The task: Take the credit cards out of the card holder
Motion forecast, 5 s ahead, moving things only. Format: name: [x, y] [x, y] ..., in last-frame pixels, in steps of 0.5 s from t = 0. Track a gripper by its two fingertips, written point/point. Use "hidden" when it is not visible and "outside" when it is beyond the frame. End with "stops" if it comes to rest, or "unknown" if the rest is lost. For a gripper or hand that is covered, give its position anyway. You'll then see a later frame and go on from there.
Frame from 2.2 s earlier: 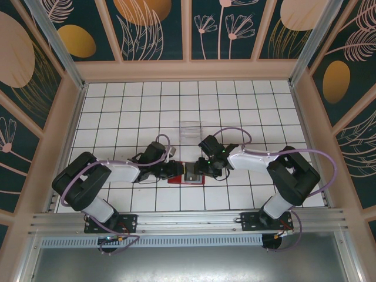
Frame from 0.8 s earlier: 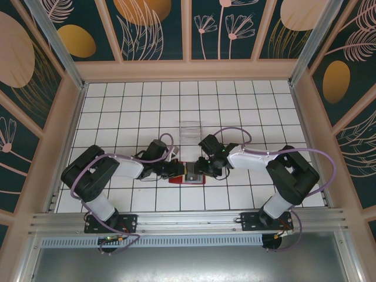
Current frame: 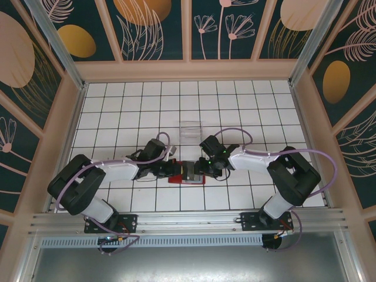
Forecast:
black credit card: [188, 170] [182, 168] [177, 153] [183, 140] [189, 128] [191, 125] [190, 133] [190, 137] stops
robot's left gripper: [184, 172]/[184, 172] [179, 169]/[179, 169] [175, 154]/[175, 154] [182, 135]/[182, 135] [187, 123]/[187, 123] [191, 123]/[191, 123] [190, 131]/[190, 132] [191, 133]/[191, 135] [195, 121]/[195, 126] [193, 111]/[197, 114] [191, 124]/[196, 124]
robot's right gripper: [196, 171]/[204, 172] [196, 171]/[204, 172] [197, 171]/[205, 172] [204, 168]/[211, 169] [214, 156]/[222, 158] [220, 154]/[228, 155] [221, 155]/[229, 157] [220, 155]/[228, 157] [220, 155]/[227, 157] [214, 157]/[221, 159] [211, 156]/[218, 157]

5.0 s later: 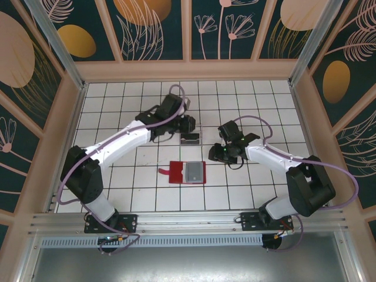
red card holder: [187, 173] [187, 173] [187, 173] [187, 173] [187, 173] [194, 172] [195, 172] [195, 172] [195, 172] [191, 175] [190, 176]
robot's left gripper: [191, 125]/[196, 125] [196, 169]/[201, 169] [195, 175]/[201, 175] [195, 175]/[203, 175] [196, 174]/[197, 174] [198, 172]/[200, 172] [187, 177]/[191, 177] [172, 167]/[177, 166] [189, 169]/[194, 168] [195, 169]/[199, 169] [192, 171]/[196, 171]
robot's right gripper: [211, 156]/[218, 157] [215, 158]/[222, 159] [216, 158]/[223, 159] [216, 160]/[223, 161] [216, 160]/[223, 161] [210, 162]/[216, 163] [199, 168]/[203, 169] [187, 168]/[191, 168] [205, 162]/[211, 163] [202, 170]/[208, 170] [203, 170]/[210, 171]

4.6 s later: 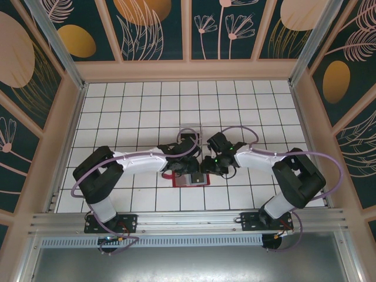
black credit card: [197, 174] [197, 174] [197, 174] [195, 174] [194, 174] [194, 174] [194, 174] [195, 174] [195, 174] [190, 173] [182, 169]
robot's left gripper: [194, 170]/[199, 170] [192, 171]/[196, 171] [191, 172]/[194, 172] [188, 172]/[190, 172] [185, 170]/[189, 169] [188, 172]/[192, 171] [189, 175]/[193, 174] [192, 176]/[194, 175] [192, 175]/[192, 175] [187, 173]/[188, 173] [182, 169]/[183, 169]

